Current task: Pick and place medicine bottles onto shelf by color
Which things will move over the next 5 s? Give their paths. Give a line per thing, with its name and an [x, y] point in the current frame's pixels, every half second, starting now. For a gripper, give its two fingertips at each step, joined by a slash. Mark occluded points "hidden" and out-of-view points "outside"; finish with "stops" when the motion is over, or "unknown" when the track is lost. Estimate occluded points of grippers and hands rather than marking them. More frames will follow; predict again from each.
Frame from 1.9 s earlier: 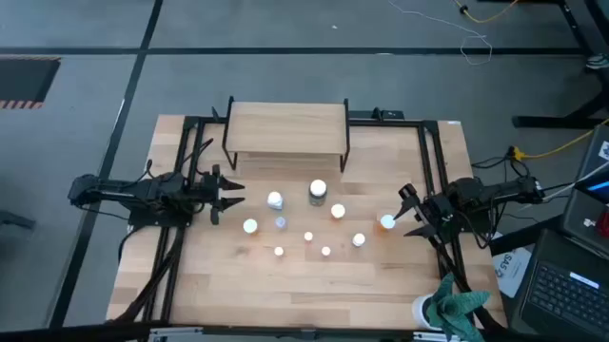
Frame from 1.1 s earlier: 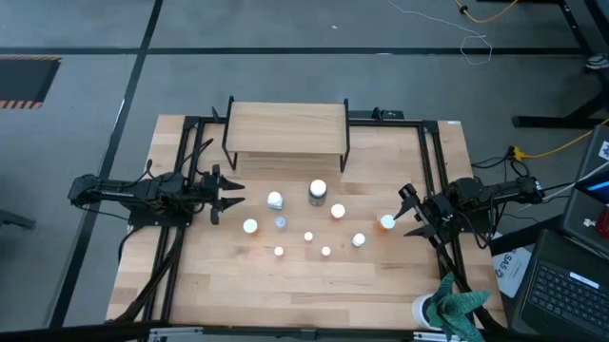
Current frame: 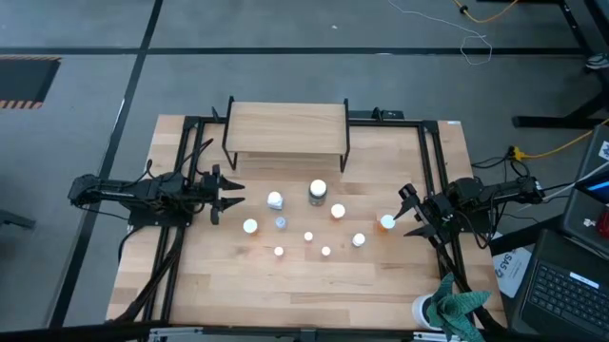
robot's left gripper: [245, 189]/[244, 199] [245, 189]/[244, 199] [245, 189]/[244, 199] [245, 189]/[244, 199] [244, 185]/[243, 195] [244, 179]/[245, 190] [243, 171]/[247, 180] stops

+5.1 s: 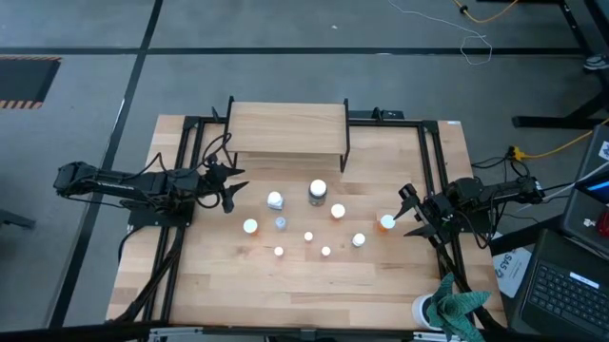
robot's left gripper: [245, 172]/[249, 182] [246, 172]/[249, 182] [246, 171]/[250, 181] [251, 173]/[254, 184] [255, 176]/[257, 187] [255, 175]/[257, 186] [255, 175]/[257, 186] [255, 175]/[257, 186] [256, 174]/[258, 185] [269, 174]/[271, 186] [280, 185]/[282, 196]
robot's right gripper: [404, 235]/[394, 220] [405, 235]/[394, 220] [404, 235]/[394, 220] [404, 235]/[394, 220] [404, 234]/[394, 219] [398, 226]/[390, 211] [394, 208]/[390, 192] [390, 187]/[392, 171] [379, 175]/[384, 159] [371, 178]/[376, 162] [355, 198]/[358, 183]

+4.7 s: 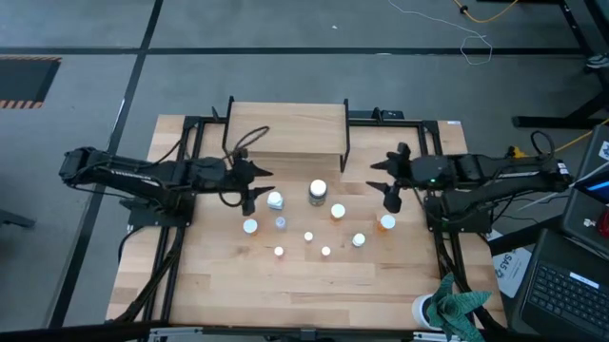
small orange pill bottle: [337, 213] [337, 213] [337, 213] [337, 213] [337, 213] [337, 213] [337, 213] [339, 213] [340, 214] [345, 193] [355, 159]
robot's left gripper: [274, 175]/[276, 187] [282, 189]/[283, 200] stops
robot's right gripper: [365, 185]/[369, 170] [350, 201]/[352, 187] [344, 211]/[345, 197] [343, 214]/[344, 200] [337, 220]/[336, 206] [334, 216]/[335, 202] [336, 216]/[337, 203] [340, 219]/[339, 206] [340, 218]/[339, 206] [337, 213]/[337, 202] [335, 202]/[335, 199]

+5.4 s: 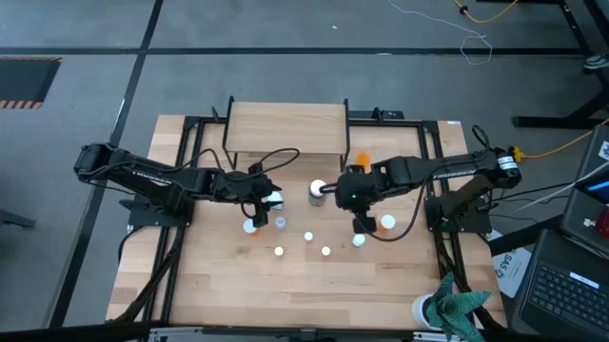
large orange pill bottle: [385, 224] [385, 224] [385, 224] [385, 224] [385, 224] hidden hidden hidden [368, 211] [347, 154] [334, 120]
robot's right gripper: [348, 207]/[348, 207] [376, 189]/[377, 189] [367, 187]/[367, 186] [378, 222]/[382, 209] [386, 220]/[396, 209] [384, 225]/[395, 213] [382, 229]/[391, 216] [383, 228]/[390, 218] [367, 213]/[373, 202] [349, 132]/[357, 121] [335, 123]/[341, 114]

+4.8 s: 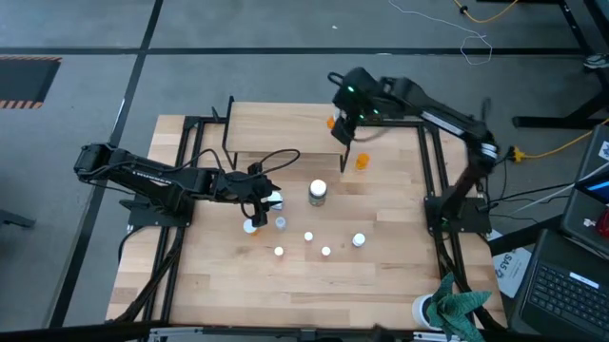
robot's right gripper: [335, 124]/[342, 114] [333, 126]/[338, 116] [330, 126]/[337, 113] [337, 135]/[340, 122] [333, 198]/[329, 182] [314, 198]/[314, 181] [318, 198]/[318, 182] [316, 196]/[317, 180] stops

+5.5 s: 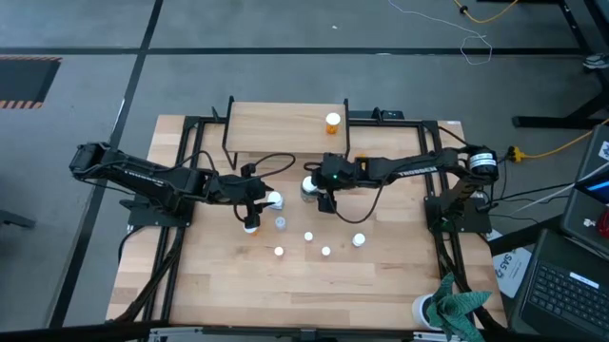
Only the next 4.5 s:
green-labelled bottle with white cap: [309, 189] [309, 189] [309, 187] [307, 181] [319, 189] [337, 204] stops
robot's right gripper: [310, 194]/[312, 178] [310, 191]/[312, 179] [310, 191]/[312, 179] [308, 187]/[310, 175] [310, 184]/[311, 175] [336, 192]/[336, 184] [371, 199]/[373, 191] [366, 205]/[367, 197] [355, 208]/[358, 193] [350, 217]/[351, 200]

